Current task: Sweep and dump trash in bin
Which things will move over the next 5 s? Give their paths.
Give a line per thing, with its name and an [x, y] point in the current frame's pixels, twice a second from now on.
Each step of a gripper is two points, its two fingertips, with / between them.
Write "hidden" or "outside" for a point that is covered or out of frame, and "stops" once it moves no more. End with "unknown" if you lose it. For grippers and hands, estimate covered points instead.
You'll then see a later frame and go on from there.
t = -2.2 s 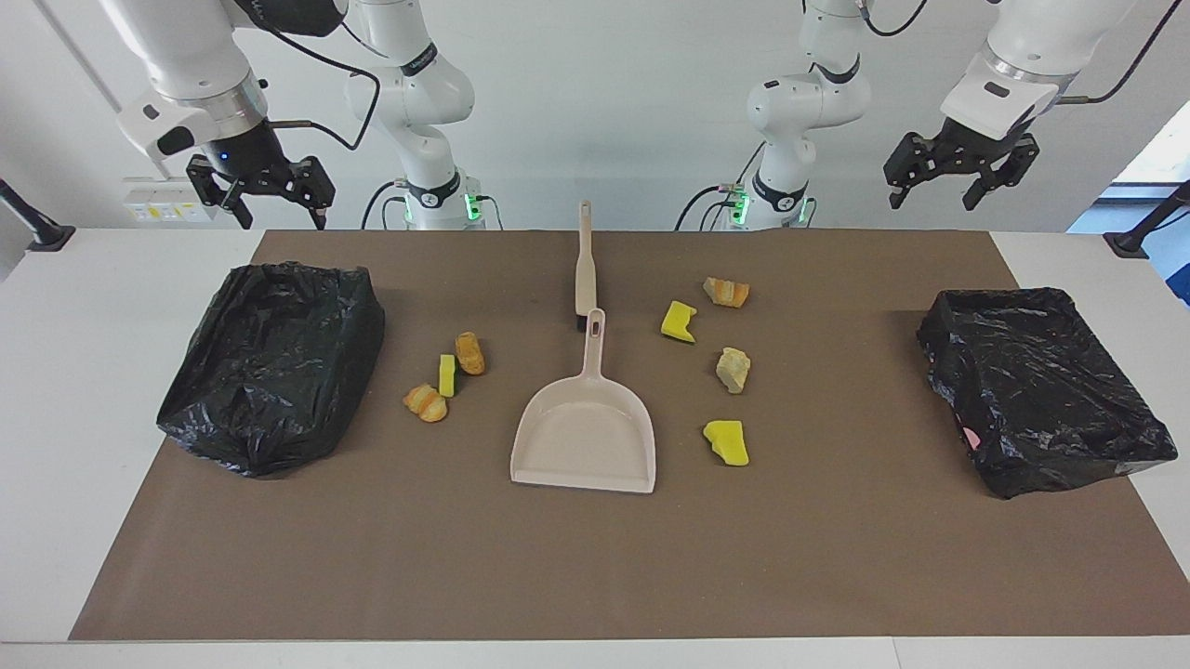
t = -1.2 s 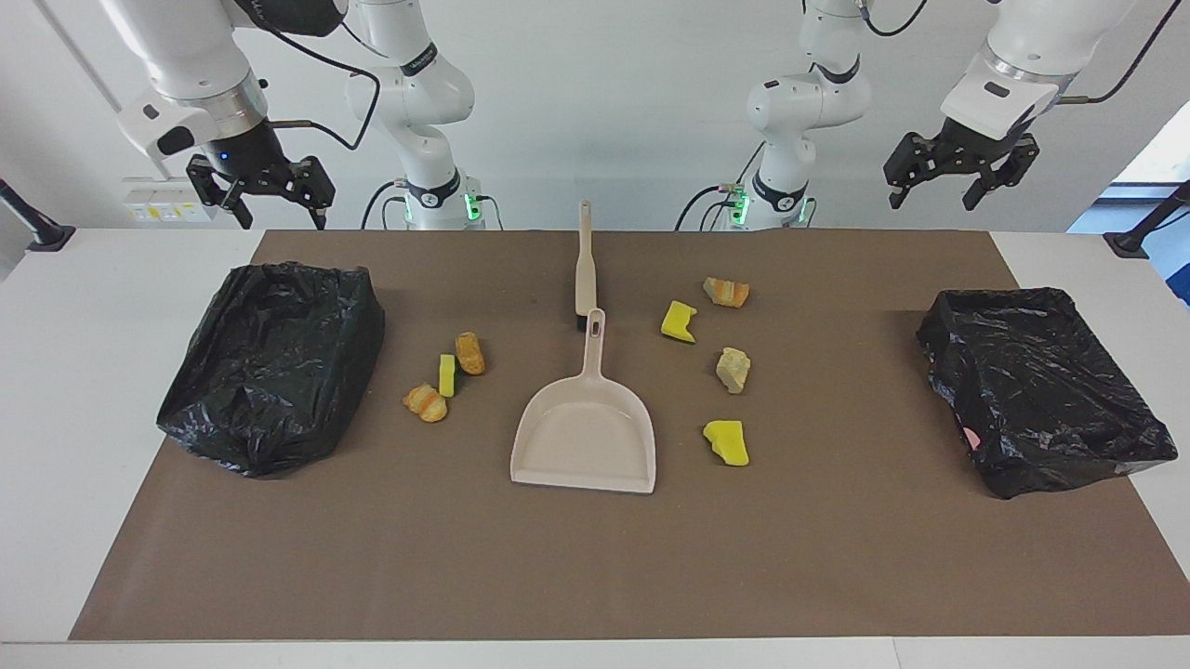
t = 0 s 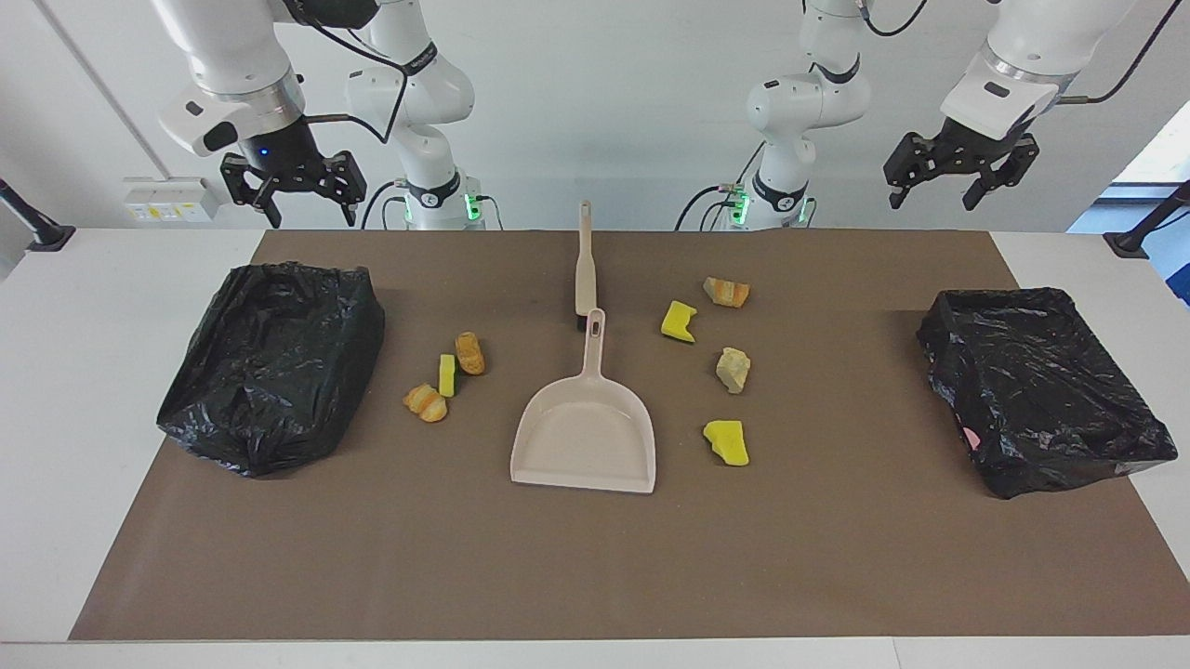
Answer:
beige dustpan: [584, 427] [584, 427] [584, 427] [584, 427] [584, 427] [584, 427] [583, 427] [577, 429] [556, 423] [534, 417] [514, 410]
robot's left gripper: [899, 203]/[968, 203] [899, 203]/[968, 203] [899, 203]/[968, 203] [893, 203]/[962, 203] [822, 197]/[888, 204] [739, 208]/[798, 213] [692, 226]/[747, 232] [681, 237]/[733, 243] [657, 238]/[707, 247] [597, 243]/[643, 252] [573, 243]/[612, 251]
robot's right gripper: [279, 223]/[348, 222] [363, 230]/[428, 228] [469, 274]/[528, 275] [534, 327]/[588, 331] [559, 337]/[610, 342] [571, 350]/[621, 354] [577, 353]/[614, 356] [579, 356]/[595, 358] [548, 354]/[566, 353] [490, 343]/[508, 335] [449, 353]/[464, 342]

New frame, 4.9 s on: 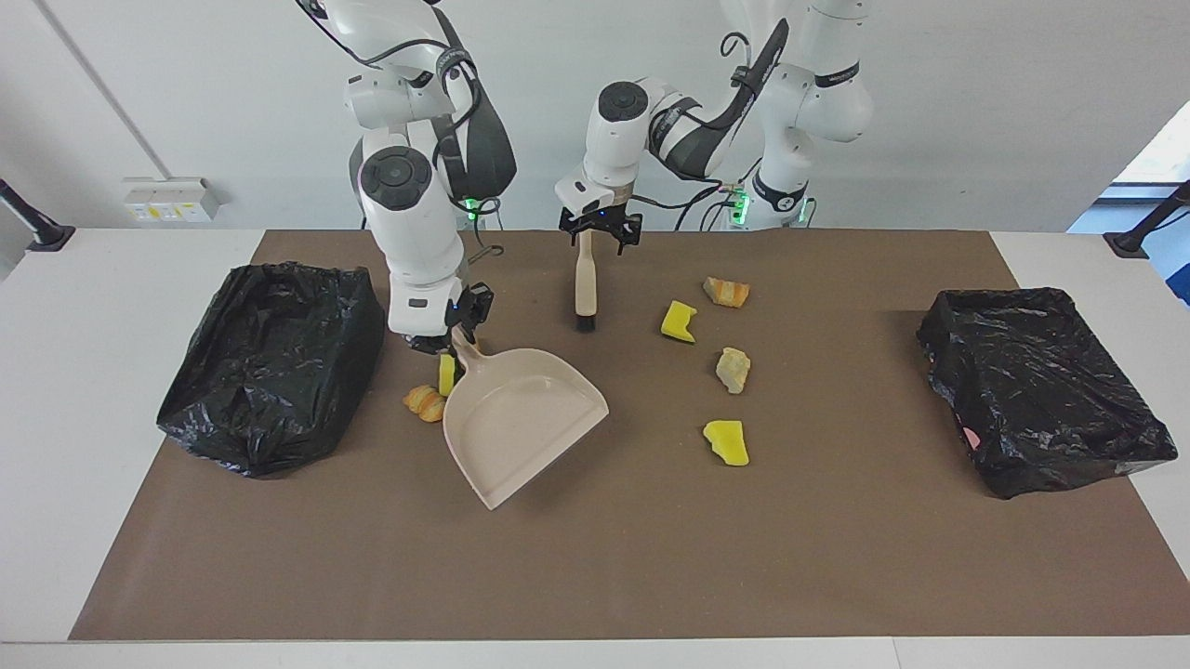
beige dustpan: [515, 411] [509, 405] [512, 402] [513, 395] [513, 385] [543, 365] [547, 354] [566, 342] [575, 335] stops
beige hand brush: [586, 271] [586, 271] [586, 271] [588, 273] [591, 276] [650, 273] [713, 264] [754, 261] [748, 276] [726, 295] [684, 309]
yellow sponge piece: [679, 322] [679, 322] [679, 322] [679, 322] [679, 322] [679, 322] [679, 322] [679, 322] [679, 322] [677, 322] [651, 324]
striped brown croissant piece: [727, 292] [727, 292] [727, 292] [727, 292] [727, 292] [727, 292] [727, 292] [727, 292] [720, 294] [706, 298] [691, 304]
robot's left gripper: [573, 243]/[615, 251] [569, 237]/[605, 245] [568, 239]/[602, 247] [571, 238]/[595, 242] [584, 240]/[597, 242] [636, 232]/[649, 231] [676, 231]/[686, 224] [715, 228]/[723, 219] [708, 248]/[717, 240] [692, 269]/[702, 263] [670, 293]/[682, 291]
robot's right gripper: [453, 352]/[469, 341] [438, 359]/[451, 347] [439, 362]/[452, 349] [442, 358]/[452, 344] [437, 357]/[445, 341] [471, 344]/[477, 328] [476, 335]/[482, 320] [498, 331]/[502, 317] [510, 324]/[513, 310] stops

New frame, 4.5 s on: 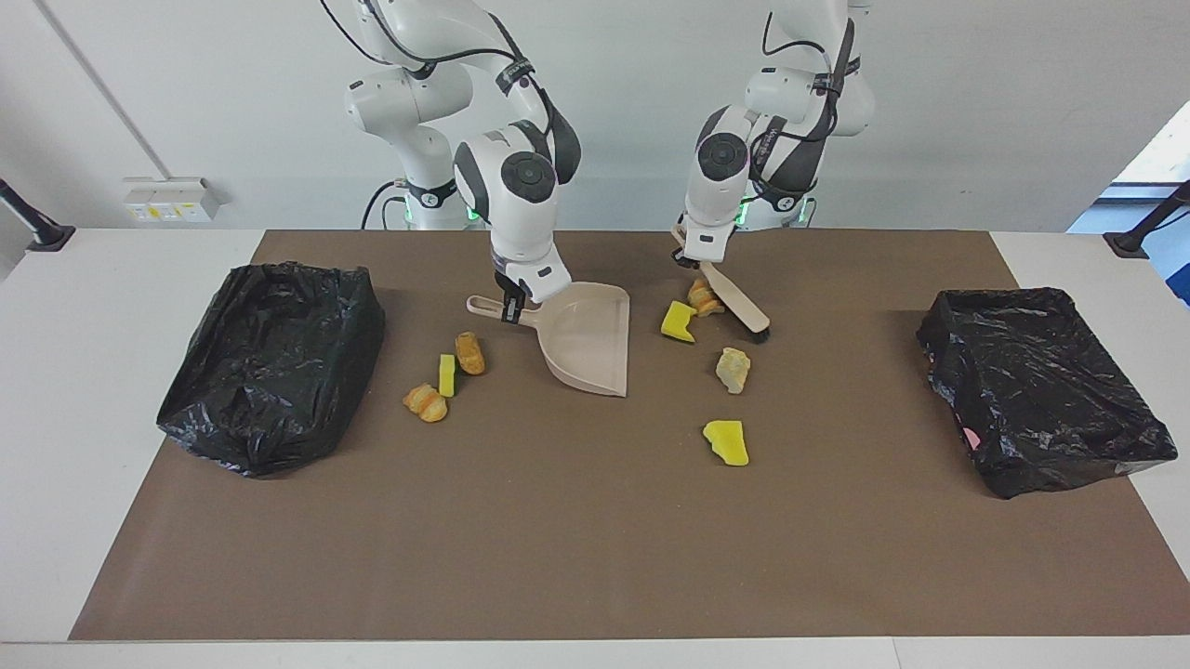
beige hand brush: [729, 294] [687, 308] [646, 323] [652, 302] [697, 285] [715, 277] [680, 286] [639, 297] [632, 311] [668, 335] [725, 354]
yellow sponge piece: [679, 322] [653, 324] [627, 327] [578, 320] [576, 320] stops
striped brown croissant piece: [707, 297] [692, 304] [677, 310] [677, 310] [677, 310] [677, 310] [654, 318] [630, 326] [628, 334] [645, 340] [660, 342]
pale bread chunk: [733, 370] [717, 383] [701, 396] stops
robot's left gripper: [693, 267]/[703, 261] [671, 292]/[683, 290] [634, 283]/[647, 284] [640, 254]/[654, 254] [673, 242]/[685, 238] [687, 238]/[698, 233] [654, 252]/[665, 248] [618, 260]/[631, 259] [605, 262]/[618, 263] [638, 276]/[652, 278] [745, 310]/[760, 314]

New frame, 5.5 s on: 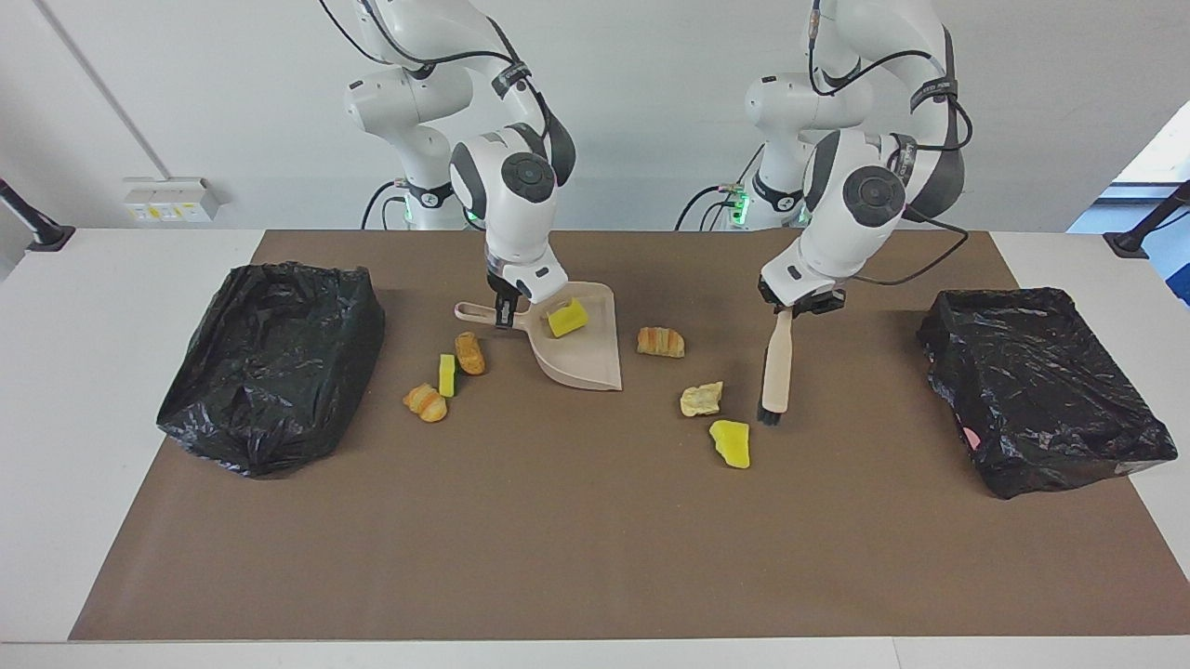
beige hand brush: [777, 362] [748, 357] [691, 337] [632, 309] [629, 313] [694, 363] [711, 384] [665, 352] [629, 321] [675, 347] [761, 401]
striped brown croissant piece: [660, 342] [660, 342] [658, 340] [584, 306] [580, 306] [580, 308] [586, 310] stops
pale bread chunk: [701, 400] [701, 400] [659, 390] [640, 387] [641, 388] [642, 388] [642, 388] [621, 369] [595, 342] stops
robot's left gripper: [778, 310]/[793, 313] [754, 308]/[767, 311] [700, 292]/[713, 297] [641, 266]/[653, 271] [626, 266]/[639, 270] [694, 312]/[707, 317] [729, 345]/[742, 351] [684, 311]/[696, 318] [648, 279]/[659, 285] [677, 298]/[691, 301] [763, 347]/[778, 351]

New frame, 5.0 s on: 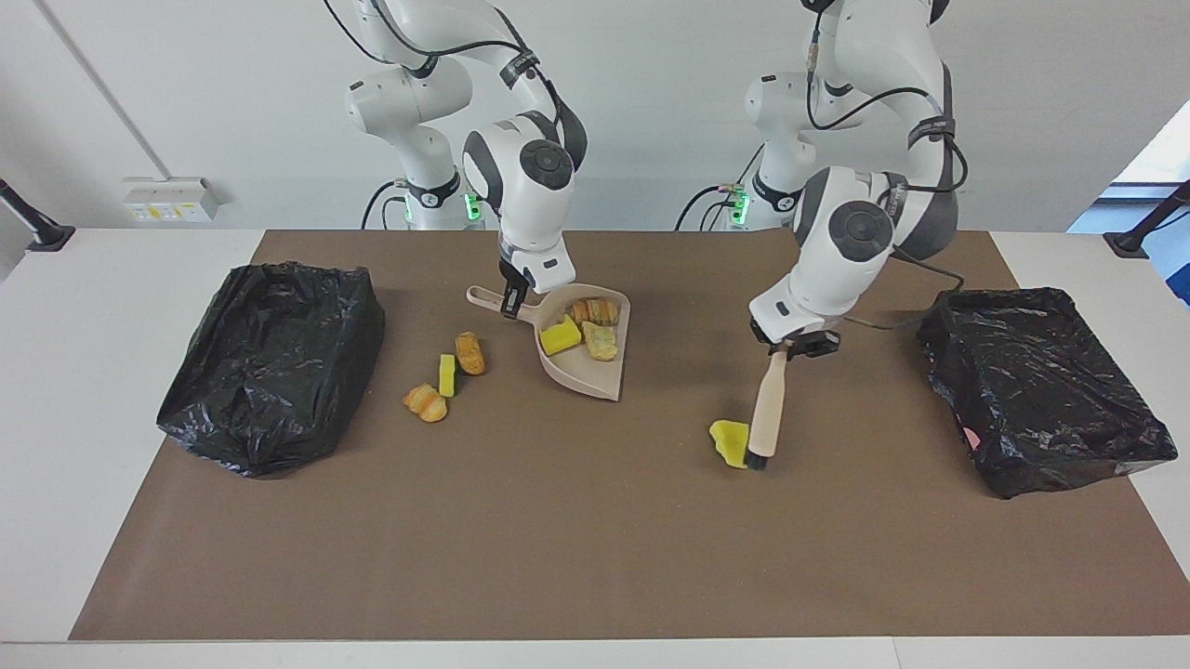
beige dustpan: [578, 334] [580, 334] [578, 334] [576, 333] [575, 333] [575, 333] [575, 333] [564, 339] [508, 345] [417, 344] [282, 333]
beige hand brush: [768, 405] [812, 438] [765, 424] [690, 373] [643, 344] [637, 336] [649, 331] [658, 322] [654, 301] [633, 270] [634, 269]
yellow sponge piece: [562, 334] [563, 334] [562, 334] [560, 333] [556, 332] [553, 331] [554, 331] [543, 338] [483, 344] [389, 342] [255, 330]
yellow sponge piece: [731, 442] [731, 442] [723, 431] [660, 377] [617, 350] [610, 348] [614, 349] [605, 356] [552, 362] [465, 362] [335, 349]
striped brown croissant piece: [595, 310] [597, 310] [595, 310] [594, 308] [591, 307] [589, 308] [589, 308] [582, 314] [531, 318] [446, 314] [316, 303]
pale bread chunk: [601, 340] [602, 340] [601, 340] [599, 338] [591, 336] [585, 334] [586, 334] [576, 341] [521, 347] [430, 346] [299, 333]
robot's left gripper: [772, 351]/[787, 355] [821, 388]/[836, 394] [781, 377]/[794, 385] [711, 330]/[722, 339] [660, 300]/[671, 306] [642, 292]/[655, 295] [649, 284]/[662, 286] [653, 275]/[666, 276] [641, 266]/[654, 265] [614, 233]/[627, 232] [619, 232]/[631, 231]
robot's right gripper: [511, 316]/[515, 303] [514, 317]/[518, 304] [512, 317]/[516, 303] [510, 316]/[515, 303] [510, 316]/[514, 303] [509, 316]/[514, 303] [509, 316]/[514, 303] [500, 321]/[505, 308] [448, 334]/[455, 319] [330, 320]/[340, 305] [172, 294]/[185, 279]

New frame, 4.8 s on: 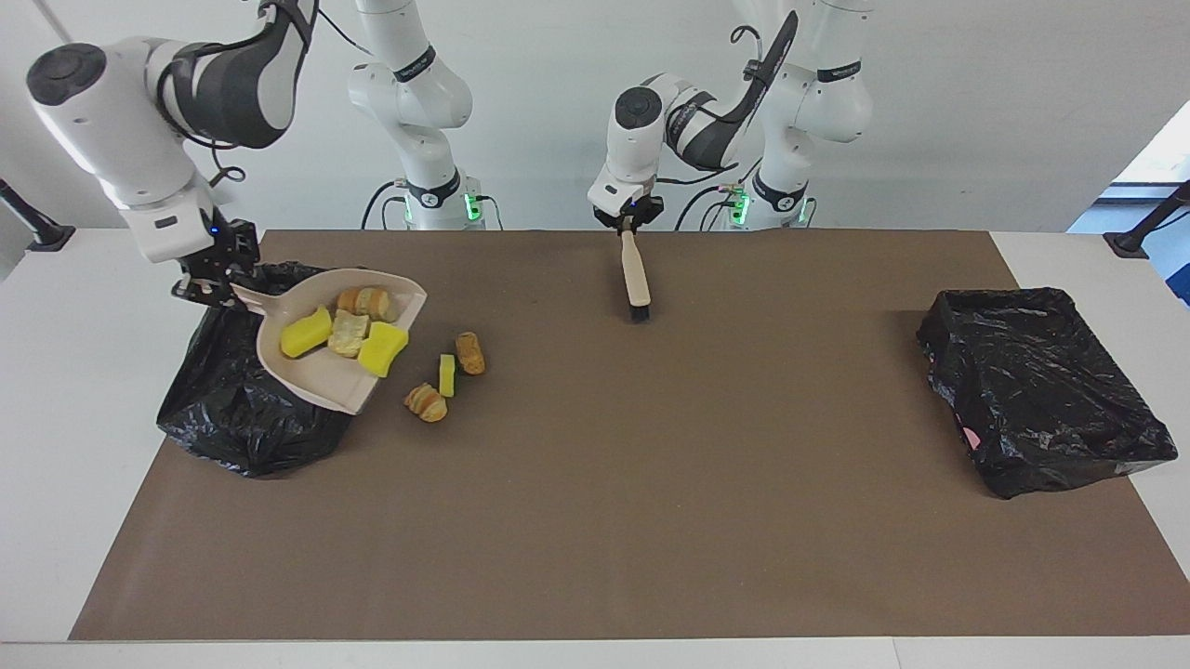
beige dustpan: [333, 333] [232, 334] [167, 345] [159, 355] [164, 340] [170, 324] [166, 312] [164, 306] [160, 293] [195, 262] [288, 277]
yellow sponge piece: [307, 331] [203, 330] [143, 338] [150, 347] [173, 336] [200, 331] [212, 332] [229, 336] [238, 345] [222, 354] [214, 359]
yellow sponge piece: [381, 347] [288, 351] [235, 366] [238, 383] [245, 378] stops
striped brown croissant piece: [364, 301] [268, 306] [209, 319] [214, 331] [239, 324] [262, 320] [273, 320] [274, 319] [297, 313] [309, 310] hidden
pale bread chunk: [348, 333] [250, 334] [194, 346] [201, 359] [220, 346] [240, 338] stops
robot's left gripper: [617, 232]/[629, 231] [619, 232]/[631, 231] [617, 246]/[644, 246] [666, 265]/[702, 266] [734, 254]/[795, 258] [818, 206]/[886, 212] [885, 205]/[957, 215] [895, 214]/[969, 226] [900, 220]/[974, 229] [910, 219]/[984, 227] [909, 219]/[983, 226]
robot's right gripper: [246, 308]/[258, 293] [116, 285]/[131, 271] [59, 301]/[76, 287] [53, 310]/[70, 296] [73, 298]/[86, 282] [83, 286]/[93, 269] [70, 266]/[82, 249] [67, 256]/[79, 238] [67, 253]/[79, 235] [72, 190]/[86, 173] [190, 221]/[204, 206]

